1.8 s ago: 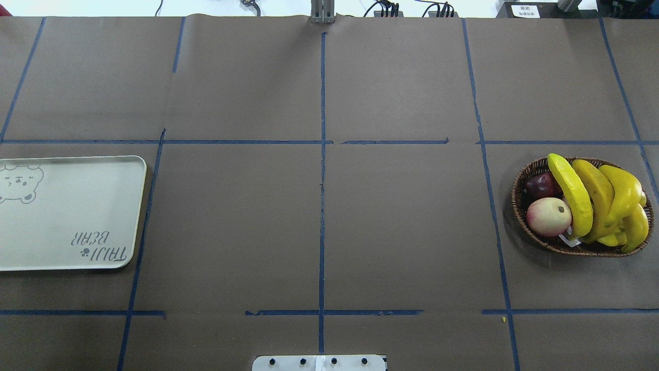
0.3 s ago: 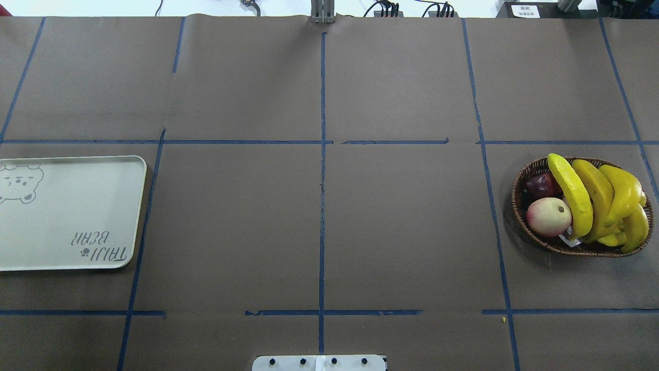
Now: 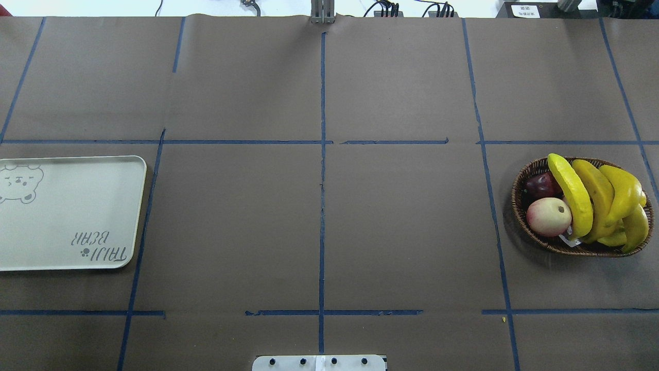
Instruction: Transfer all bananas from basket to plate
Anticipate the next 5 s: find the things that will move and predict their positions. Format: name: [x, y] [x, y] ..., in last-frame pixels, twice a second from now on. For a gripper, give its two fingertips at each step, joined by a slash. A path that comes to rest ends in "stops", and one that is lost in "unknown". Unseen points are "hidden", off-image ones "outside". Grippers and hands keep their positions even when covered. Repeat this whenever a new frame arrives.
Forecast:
curved yellow banana: [623, 193] [623, 193] [623, 193] [623, 193] [623, 193] [622, 193] [625, 189] [632, 176] [627, 149] [595, 135] [527, 132]
robot's right gripper: outside [641, 154]/outside [620, 177]/outside [608, 192]/[650, 204] [602, 199]/[636, 207] [603, 201]/[627, 207] [608, 198]/[628, 202] [623, 179]/[641, 183] [618, 157]/[635, 160] [582, 141]/[597, 144] [493, 138]/[507, 144]

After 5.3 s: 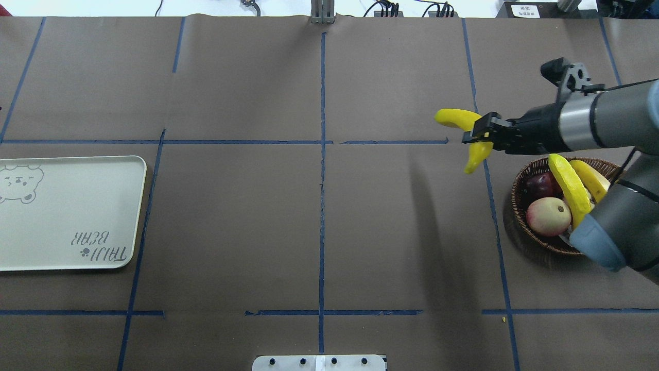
curved yellow banana: [472, 133] [400, 132] [381, 140] [358, 146] [326, 153] [310, 162] [305, 165] [305, 167] [305, 171] [304, 171] [297, 173]
robot's left gripper: outside/[23, 120] [61, 134]/[97, 130] [145, 151]/[181, 127] [211, 154]/[246, 122] [249, 148]/[282, 112] [267, 146]/[298, 109] [277, 155]/[307, 120] [284, 163]/[314, 128] [293, 160]/[313, 137] [297, 156]/[309, 143] [296, 156]/[307, 143]
robot's right gripper: [426, 138]/[439, 145] [393, 137]/[405, 145] [371, 146]/[383, 153] [348, 154]/[359, 161] [313, 160]/[326, 167] [296, 169]/[310, 176] [293, 172]/[307, 179] [293, 173]/[307, 179] [292, 174]/[306, 181] [291, 174]/[306, 181] [283, 170]/[317, 186]

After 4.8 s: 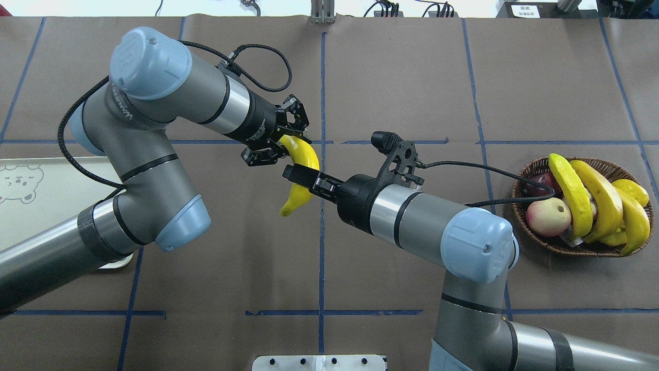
curved yellow banana: [302, 172] [292, 175] [208, 186] [119, 198] [48, 201] [15, 200] [8, 200] stops
robot's left gripper: [297, 156]/[308, 143] [288, 157]/[299, 144] [221, 159]/[232, 148] [118, 177]/[131, 169] [34, 181]/[48, 174] [7, 188]/[22, 182] outside/[4, 167] outside/[10, 155] stops
robot's right gripper: [286, 172]/[313, 184] [290, 167]/[324, 183] [357, 148]/[392, 164] [456, 146]/[492, 152] [541, 149]/[576, 149] [554, 151]/[589, 150] [570, 160]/[606, 159] [620, 197]/[657, 189] [640, 219]/outside [629, 222]/outside [625, 226]/[651, 220]

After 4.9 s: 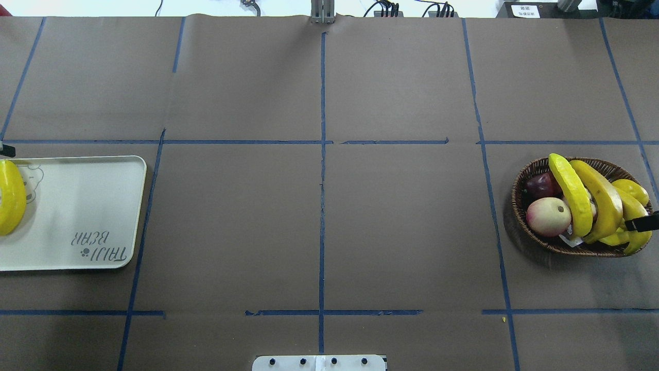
slender yellow banana: [635, 218] [638, 216] [641, 213] [652, 159] [635, 138] [557, 125] [475, 128] [386, 131] [325, 142] [307, 149] [308, 152]
robot's left gripper: outside/[12, 154] outside/[12, 155] outside/[12, 155] outside/[13, 155] outside/[18, 152] [52, 147]/[75, 136] [154, 145]/[177, 118] [220, 139]/[242, 103] [264, 134]/[284, 93] [283, 144]/[304, 102] [295, 154]/[315, 114]
robot's right gripper: [626, 226]/[653, 219] [623, 226]/[638, 222] [633, 222]/[646, 218] outside [638, 162]/[652, 159] [557, 145]/[568, 142] [461, 147]/[473, 146] [361, 153]/[375, 154] [305, 165]/[320, 166] [298, 174]/[314, 175] [297, 175]/[313, 176]

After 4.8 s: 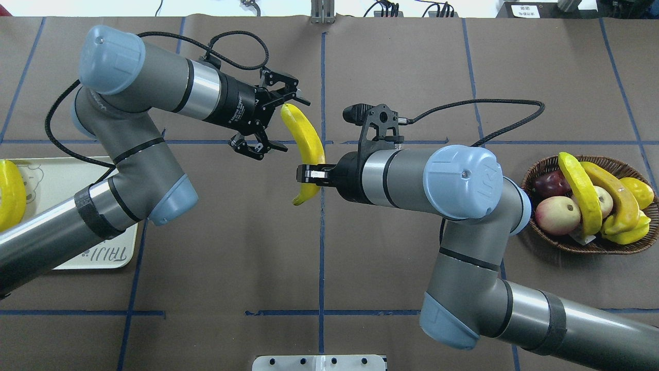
slender yellow banana: [307, 150] [309, 154] [311, 158] [268, 163] [209, 170] [151, 176] [95, 188] [41, 202] stops
robot's left gripper: [291, 152]/[312, 110] [301, 150]/[316, 121] [306, 142]/[313, 128] [303, 141]/[309, 128] [255, 135]/[260, 122] [166, 152]/[173, 141] [71, 171]/[80, 162] [40, 183]/[51, 176] outside/[26, 162] outside/[27, 134] [9, 147]/[43, 130]
robot's right gripper: [298, 174]/[313, 175] [297, 176]/[313, 177] [295, 176]/[315, 177] [288, 176]/[329, 179] [344, 162]/[381, 167] [421, 142]/[459, 146] [493, 150]/[531, 145] [520, 151]/[557, 144] [521, 151]/[559, 144] [543, 162]/[580, 153] [574, 178]/[611, 168]

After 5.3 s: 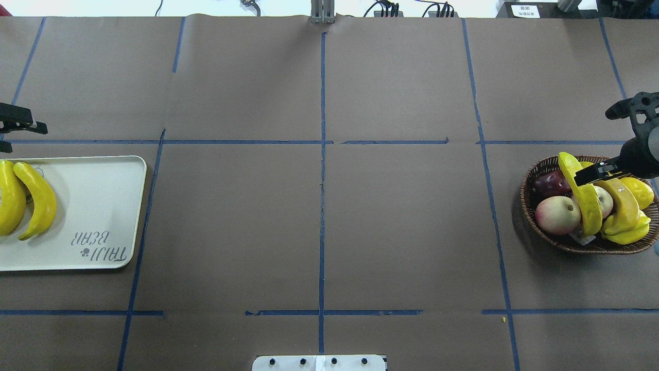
long bright yellow banana: [584, 192] [584, 192] [585, 192] [589, 192] [589, 191] [576, 179] [552, 169] [480, 151] [431, 158] [398, 165] [352, 177]
robot's left gripper: [11, 148]/[45, 131] [15, 150]/[48, 134] [20, 154]/[53, 138] [25, 156]/[58, 139] [27, 157]/[59, 139] [37, 159]/[70, 141] [98, 152]/[128, 129] [173, 143]/[201, 114] [236, 144]/[264, 113] [290, 154]/[320, 121] [307, 161]/[337, 127]
robot's right gripper: [572, 186]/[606, 177] [571, 203]/[602, 194] [579, 210]/[606, 202] [587, 210]/[602, 205] [584, 208]/[598, 204] [576, 199]/[590, 194] [539, 181]/[553, 177] [476, 166]/[489, 164] [427, 172]/[438, 172] [381, 183]/[393, 184] [337, 194]/[350, 194]

